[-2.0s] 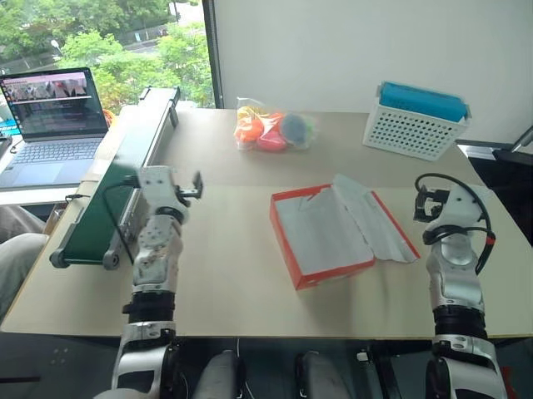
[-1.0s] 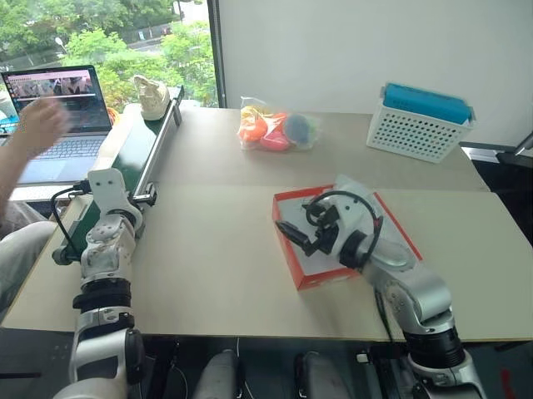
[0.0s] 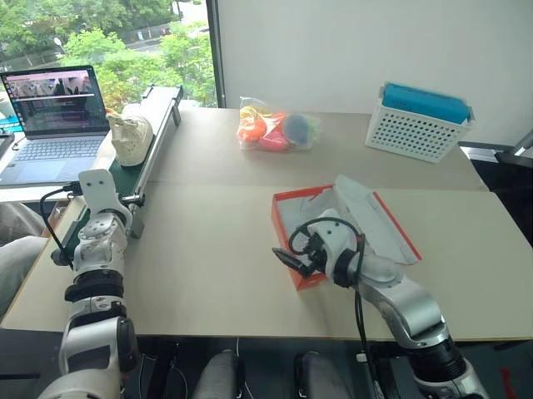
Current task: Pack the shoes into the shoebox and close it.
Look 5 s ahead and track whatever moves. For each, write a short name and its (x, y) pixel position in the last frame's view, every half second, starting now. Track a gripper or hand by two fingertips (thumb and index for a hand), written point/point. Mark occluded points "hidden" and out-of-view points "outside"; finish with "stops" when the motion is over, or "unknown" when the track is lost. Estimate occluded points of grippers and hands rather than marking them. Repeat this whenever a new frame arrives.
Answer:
cream perforated shoe: (131, 139) (117, 163) (107, 176) (137, 148) (242, 165) (273, 168) (277, 164) (277, 164) (309, 200) (341, 236) (349, 240)
red shoebox with hinged lid: (331, 234) (331, 234) (332, 234) (330, 234) (326, 233) (326, 233) (326, 233) (326, 233) (332, 238) (338, 243) (339, 240)
left gripper: (140, 197)/(107, 179) (133, 194)/(99, 180) (127, 193)/(97, 180) (161, 161)/(129, 158) (253, 184)/(223, 177) (281, 191)/(250, 183) (283, 187)/(252, 180) (289, 198)/(252, 188) (290, 209)/(258, 195) (290, 220)/(264, 203) (262, 213)/(234, 197)
right gripper: (272, 249)/(297, 228) (269, 255)/(291, 231) (267, 249)/(290, 225) (275, 213)/(301, 198) (281, 173)/(295, 169) (278, 160)/(291, 158) (291, 163)/(301, 160) (291, 162)/(301, 160) (318, 194)/(326, 186) (344, 226)/(351, 213) (338, 224)/(351, 211)

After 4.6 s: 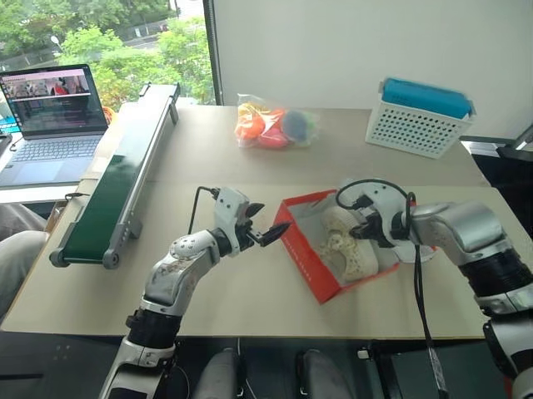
cream perforated shoe: hidden hidden hidden (104, 74) (131, 93) (144, 112) (132, 135) (119, 158) (112, 175) (123, 175) (130, 174)
left gripper: (291, 223)/(265, 204) (252, 208)/(224, 194) (207, 187)/(174, 179) (174, 178)/(139, 173) (163, 183)/(129, 175) (156, 183)/(122, 174) (147, 173)/(112, 164) (147, 173)/(112, 164) (137, 181)/(112, 170) (141, 180)/(119, 167) (145, 178)/(124, 166)
right gripper: (349, 232)/(356, 219) (334, 223)/(348, 209) (314, 216)/(336, 201) (300, 216)/(327, 198) (286, 231)/(310, 211) (278, 243)/(301, 223) stops
human hand on the left: outside outside outside (85, 86)/(107, 87) (54, 165)/(69, 168) (33, 214)/(47, 219) (21, 213)/(35, 219) outside outside outside outside

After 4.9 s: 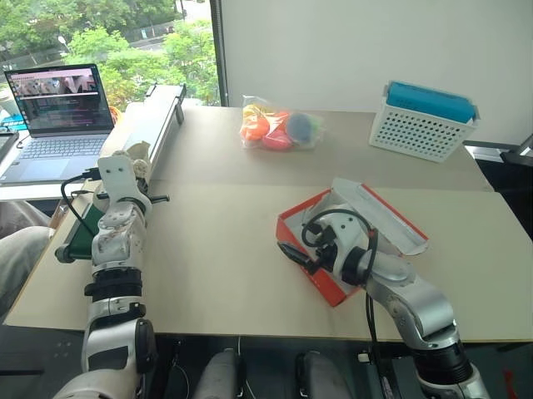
cream perforated shoe: (127, 175) (162, 172) (261, 171) (272, 176) (283, 180) (306, 172) (330, 166) (339, 175) (334, 213) (328, 252) (313, 251)
red shoebox with hinged lid: (341, 244) (341, 244) (338, 243) (337, 243) (336, 243) (336, 242) (335, 242) (334, 241) (336, 243) (339, 244) (328, 242)
left gripper: (142, 180)/(122, 166) (175, 171)/(154, 164) (270, 163)/(249, 164) (284, 169)/(260, 170) (297, 175)/(271, 175) (297, 181)/(275, 179) (294, 187)/(277, 183) (292, 197)/(279, 190) (282, 226)/(272, 216) (272, 255)/(265, 241) (275, 255)/(268, 241)
right gripper: (277, 243)/(301, 224) (282, 233)/(307, 217) (299, 197)/(320, 196) (297, 179)/(313, 180) (295, 160)/(306, 164) (318, 157)/(329, 157) (343, 152)/(354, 150) (351, 158)/(363, 155) (336, 195)/(347, 188) (321, 233)/(331, 220) (302, 232)/(314, 219)

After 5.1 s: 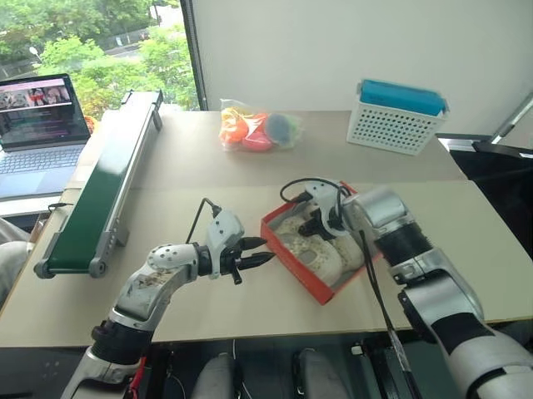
cream perforated shoe: (337, 237) (347, 240) (347, 239) (347, 240) (348, 240) (354, 237) (363, 232) (369, 230) stops
cream perforated shoe: (309, 250) (317, 252) (316, 252) (317, 252) (318, 253) (322, 244) (329, 229) (335, 220) stops
red shoebox with hinged lid: (325, 241) (335, 244) (336, 244) (337, 245) (338, 245) (344, 240) (354, 232) (360, 227) stops
right gripper: (298, 231)/(311, 218) (361, 232)/(384, 222) (415, 253)/(442, 243) (393, 262)/(413, 252) (371, 272)/(385, 261) (356, 262)/(369, 252) (347, 251)/(359, 242) (340, 245)/(354, 231) (331, 244)/(352, 219) (361, 263)/(375, 264) (390, 270)/(400, 266)

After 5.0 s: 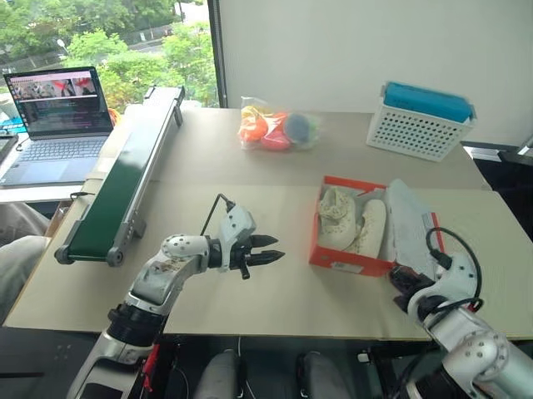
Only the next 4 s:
cream perforated shoe: (370, 229) (367, 228) (361, 224) (363, 224) (359, 217) (361, 204) hidden hidden hidden
cream perforated shoe: (336, 218) (335, 217) (329, 215) (331, 215) (326, 214) (331, 209) hidden hidden hidden
red shoebox with hinged lid: (361, 226) (358, 225) (353, 222) (356, 221) (353, 216) (354, 201) (350, 206) (352, 208) (353, 209)
left gripper: (285, 254)/(278, 240) (285, 253)/(278, 239) (285, 249)/(279, 236) (285, 248)/(278, 235) (282, 246)/(276, 233) (280, 245)/(273, 233) (277, 237)/(269, 225) (274, 226)/(263, 216) (266, 214)/(255, 206)
right gripper: (390, 270)/(400, 266) (418, 268)/(417, 285) (451, 259)/(432, 281) (419, 256)/(401, 277) (424, 233)/(401, 244) (442, 185)/(425, 184) (398, 188)/(391, 182) (371, 199)/(377, 193) (382, 213)/(391, 201)
human hand on the left: outside outside (2, 201)/(6, 209) (6, 191)/(9, 200) (1, 199)/(4, 207) (1, 213)/(4, 219) (6, 204)/(9, 211) (11, 192)/(14, 201) (16, 186)/(17, 196)

